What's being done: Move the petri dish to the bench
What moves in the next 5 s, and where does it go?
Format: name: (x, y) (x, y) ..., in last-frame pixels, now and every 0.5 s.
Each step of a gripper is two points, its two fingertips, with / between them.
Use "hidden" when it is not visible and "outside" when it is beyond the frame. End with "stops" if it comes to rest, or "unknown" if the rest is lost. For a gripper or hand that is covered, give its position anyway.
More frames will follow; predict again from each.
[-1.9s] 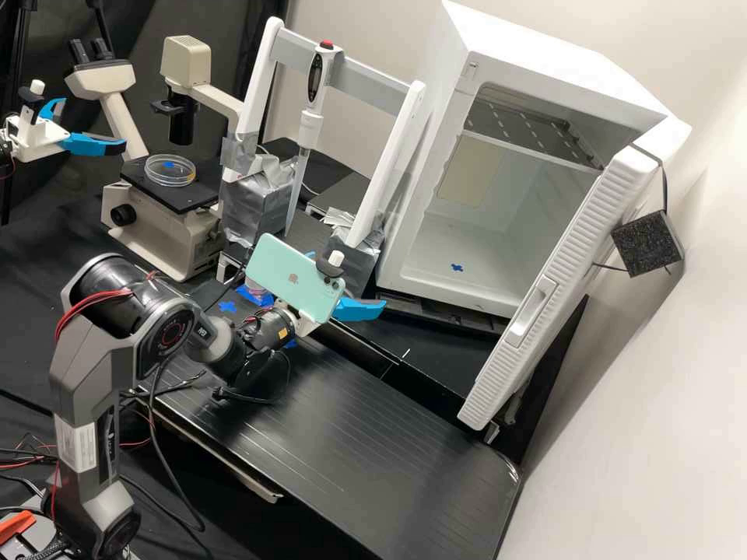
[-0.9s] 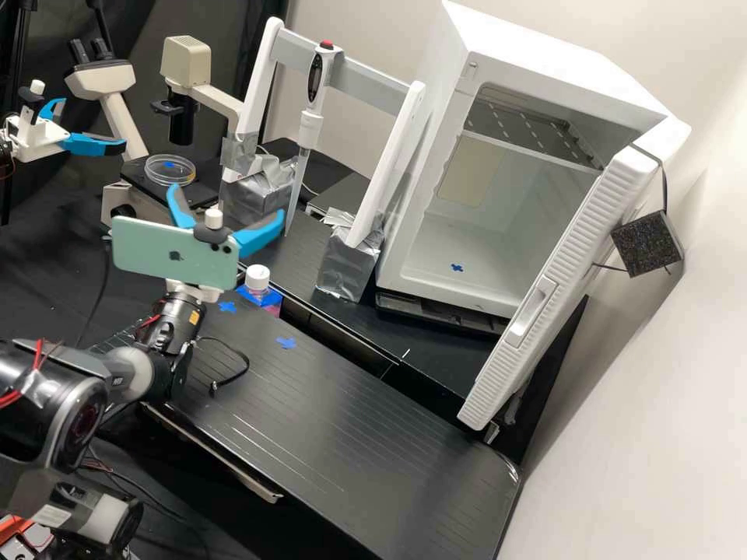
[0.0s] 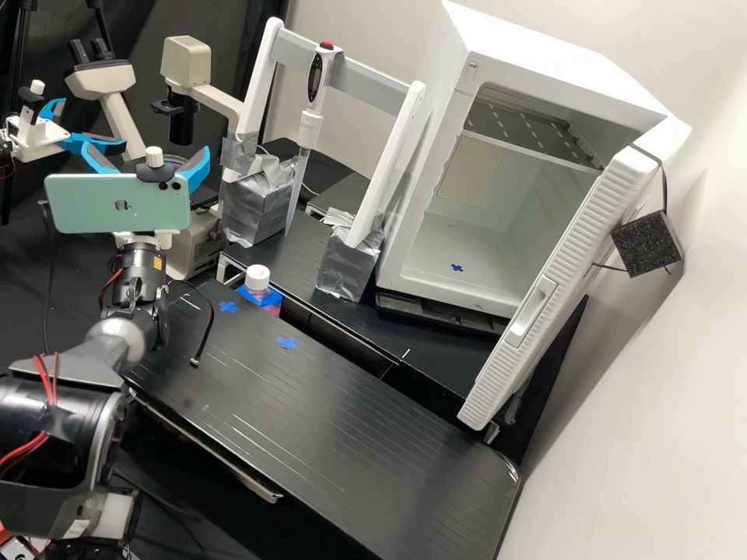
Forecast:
robot's right gripper: (208, 155)/(103, 147) (182, 135)/(86, 130) (189, 150)/(103, 142) (206, 161)/(126, 147) (213, 170)/(137, 148) (215, 172)/(139, 156) (216, 172)/(141, 155) (215, 170)/(140, 156) (204, 168)/(160, 161) stops

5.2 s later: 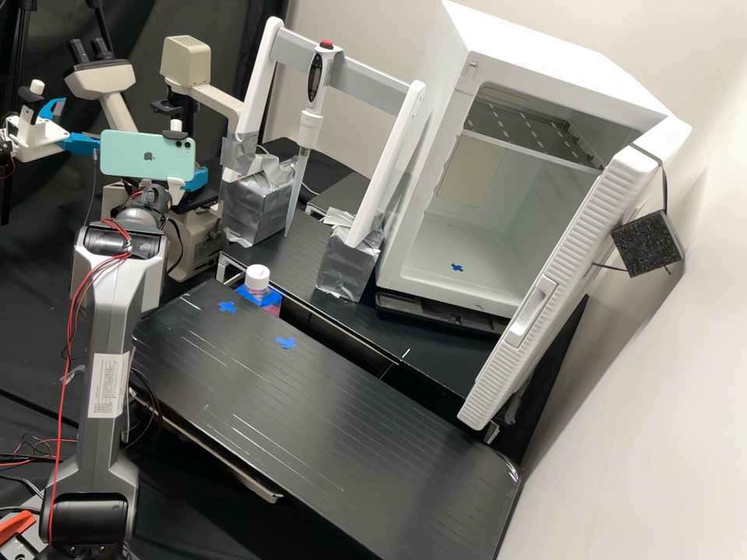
clear petri dish: (170, 170) (172, 170) (168, 180) (164, 189) (169, 212) (191, 243) (222, 266) (254, 305) (275, 329) (278, 333) (282, 336)
robot's right gripper: (204, 169)/(160, 161) (205, 171)/(162, 163) (200, 173)/(154, 166) (186, 175)/(136, 171) (195, 211)/(141, 207) (226, 247)/(170, 238) (262, 280)/(209, 267) (297, 323)/(249, 304) (307, 343)/(260, 322) (325, 367)/(249, 331) (327, 370)/(248, 334)

